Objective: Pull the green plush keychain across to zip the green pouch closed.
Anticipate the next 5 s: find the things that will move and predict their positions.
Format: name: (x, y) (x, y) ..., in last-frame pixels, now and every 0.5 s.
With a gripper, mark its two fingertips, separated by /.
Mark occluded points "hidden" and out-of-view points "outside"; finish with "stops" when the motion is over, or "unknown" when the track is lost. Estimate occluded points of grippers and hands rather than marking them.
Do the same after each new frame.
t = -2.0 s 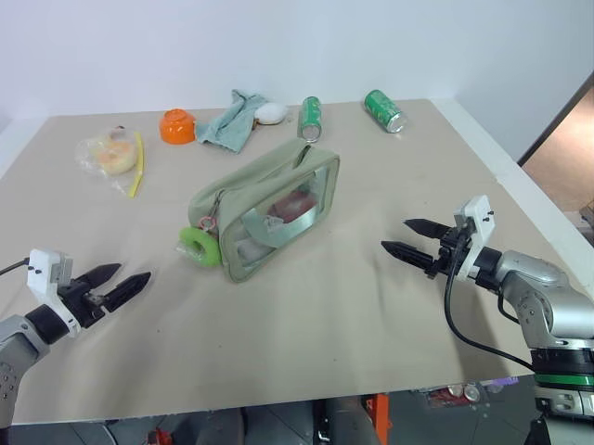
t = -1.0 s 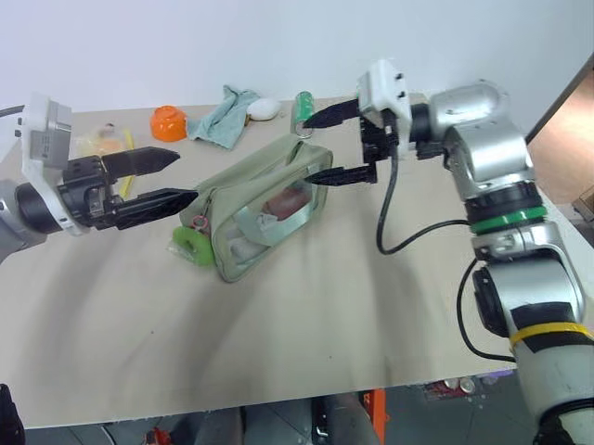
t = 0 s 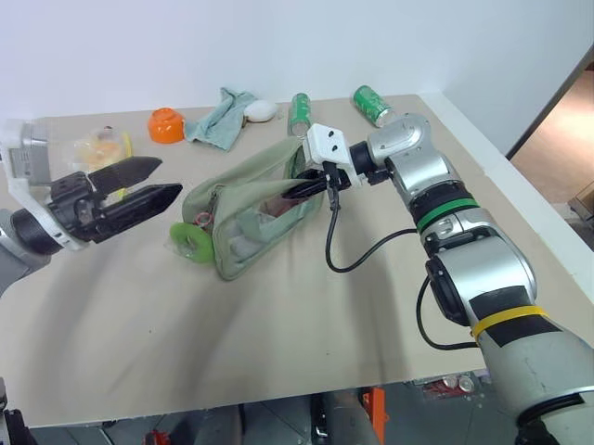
green zip pouch: (256, 207) (267, 198) (267, 194) (244, 198) (237, 206) (232, 213) (231, 214) stops
green plush keychain: (191, 241) (194, 216) (187, 199) (162, 195) (156, 205) (154, 220) (152, 222) (151, 222) (152, 221) (154, 219) (149, 194)
left gripper: (162, 161)/(183, 186) (156, 167)/(175, 185) (151, 172)/(170, 185) (151, 172)/(170, 185) (139, 180)/(157, 193) (120, 193)/(136, 204) (149, 165)/(159, 193) (154, 178)/(165, 201) (144, 194)/(156, 208) (147, 219)/(156, 227) (147, 193)/(153, 198)
right gripper: (291, 180)/(281, 196) (296, 172)/(287, 185) (291, 175)/(282, 183) (267, 188)/(261, 196) (277, 185)/(274, 197) (304, 169)/(304, 191) (316, 178)/(314, 198) (308, 190)/(302, 203) (304, 197)/(298, 206) (304, 202)/(299, 210) (304, 203)/(298, 210)

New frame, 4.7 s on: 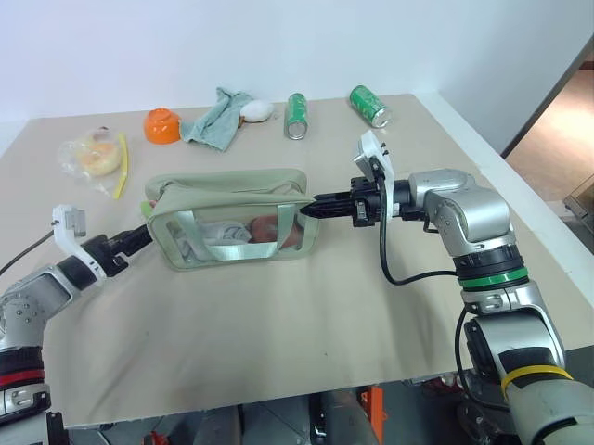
green plush keychain: (154, 219) (146, 178) (137, 136) (184, 154) (208, 180) (212, 184) stops
left gripper: (152, 222)/(159, 228) (143, 173)/(149, 179) (134, 123)/(140, 129) (191, 134)/(195, 140) (218, 143)/(231, 162) (204, 134)/(224, 170) (182, 115)/(203, 153) (158, 152)/(177, 181) (145, 219)/(161, 235) (157, 209)/(169, 217) (167, 212)/(172, 217)
right gripper: (304, 203)/(299, 210) (304, 202)/(298, 210) (303, 201)/(297, 209) (303, 200)/(297, 208) (302, 200)/(297, 207) (302, 199)/(296, 207) (301, 200)/(295, 207) (299, 201)/(294, 208) (299, 201)/(293, 209) (299, 200)/(293, 211) (305, 180)/(299, 206)

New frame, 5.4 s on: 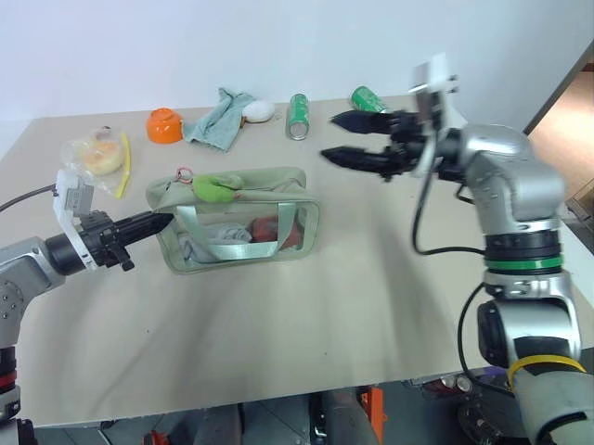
green zip pouch: (235, 218) (242, 217) (242, 217) (242, 217) (244, 215) (247, 213) (248, 211) (247, 211) (250, 212) stops
green plush keychain: (215, 187) (223, 187) (223, 187) (220, 186) (229, 169) (241, 147) (255, 126) (313, 133) (365, 162) (368, 188) (351, 210)
left gripper: (171, 213)/(175, 217) (178, 212)/(182, 216) (178, 212)/(182, 216) (177, 212)/(181, 216) (178, 211)/(182, 214) (180, 208)/(184, 212) (181, 207)/(185, 211) (180, 209)/(184, 212) (183, 211)/(187, 214) (181, 211)/(189, 215) (176, 210)/(189, 215)
right gripper: (329, 120)/(320, 153) (249, 165)/(249, 210) (214, 162)/(218, 210) (218, 184)/(220, 197) (229, 161)/(231, 173) (243, 132)/(245, 144) (260, 109)/(262, 121) (318, 120)/(320, 131) (369, 150)/(370, 159) (379, 172)/(377, 183) (376, 183)/(369, 200)

